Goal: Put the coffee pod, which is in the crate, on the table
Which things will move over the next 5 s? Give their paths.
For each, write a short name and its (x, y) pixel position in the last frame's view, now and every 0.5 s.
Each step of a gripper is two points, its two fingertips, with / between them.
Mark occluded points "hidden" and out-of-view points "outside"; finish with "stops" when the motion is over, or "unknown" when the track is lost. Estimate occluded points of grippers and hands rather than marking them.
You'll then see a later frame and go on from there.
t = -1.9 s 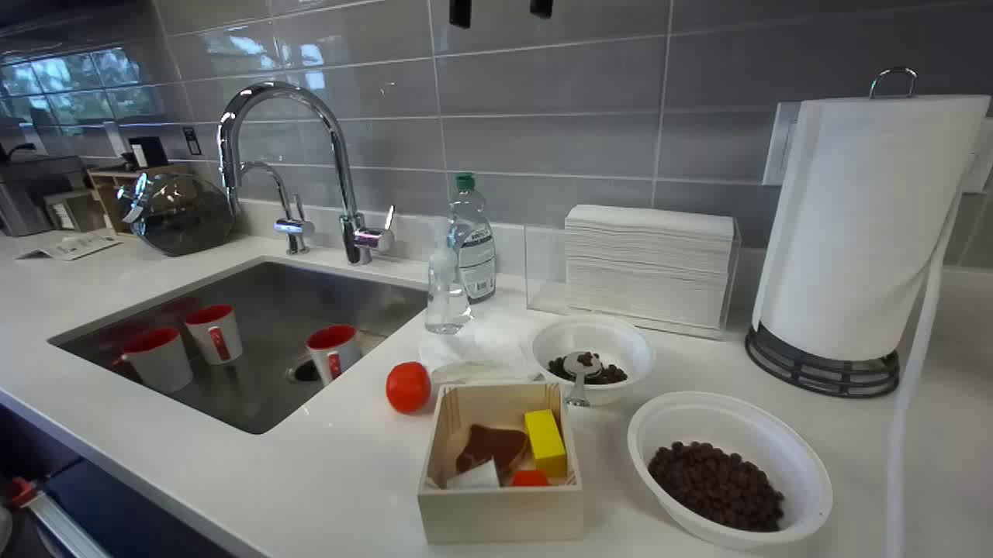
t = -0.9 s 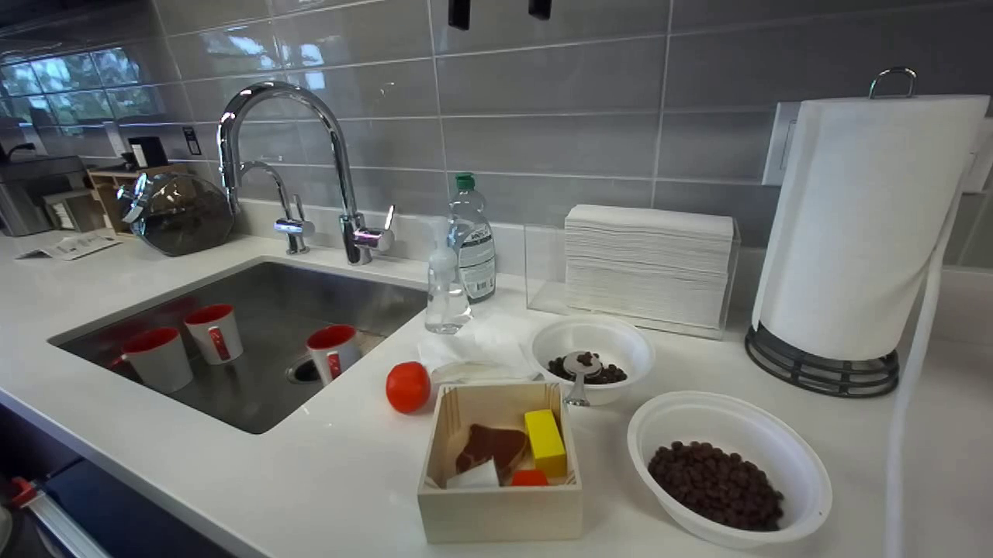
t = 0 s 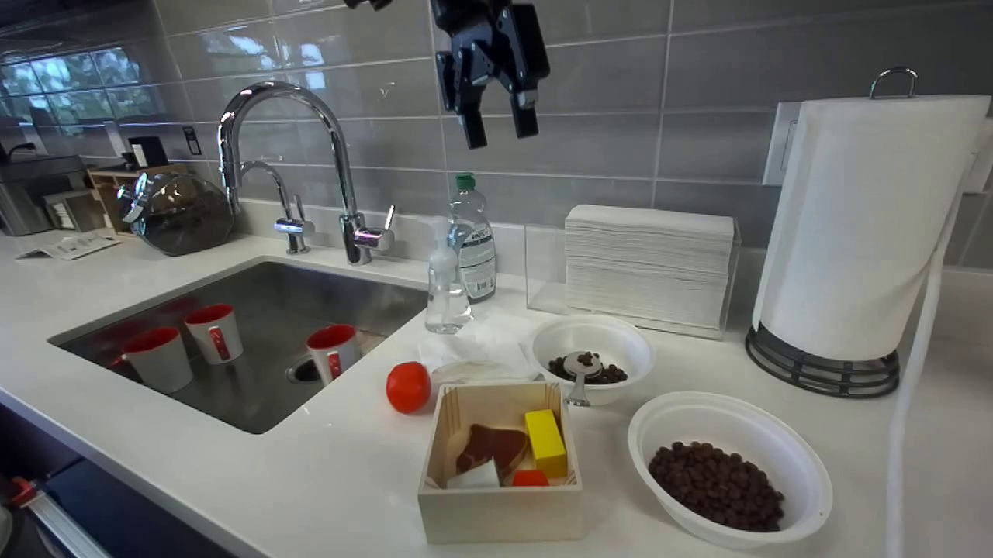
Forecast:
gripper: (529, 136)/(483, 147) (540, 248)/(504, 249) (496, 354)/(472, 341) (484, 410)/(465, 390) (486, 437)/(468, 412) (487, 463)/(471, 437) (483, 479)/(470, 454) (493, 482)/(482, 458) (498, 474)/(489, 456) (498, 472)/(488, 452) (505, 471)/(495, 451)

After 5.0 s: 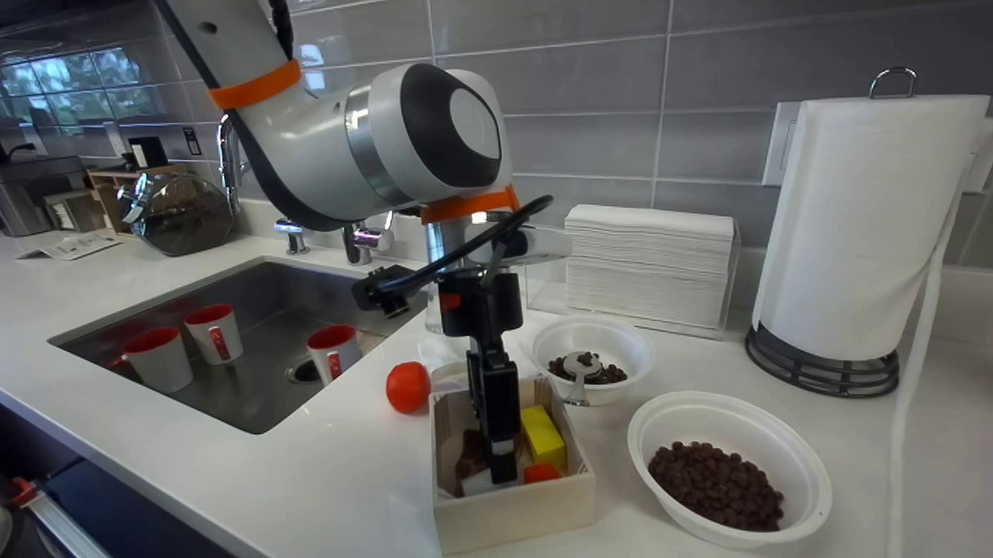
white coffee pod: (487, 488) (489, 466) (490, 465) (491, 458) (486, 417) (419, 373) (375, 369) (332, 364) (312, 366) (345, 390) (361, 405)
gripper: (505, 471)/(495, 451) (518, 467)/(504, 446) (521, 468)/(508, 449) (521, 463)/(508, 442) (522, 420)/(508, 398) (451, 377)/(434, 356) (379, 329)/(357, 319) (324, 329)/(294, 332) (352, 354)/(315, 363) (384, 373)/(346, 384) (385, 401)/(346, 412)

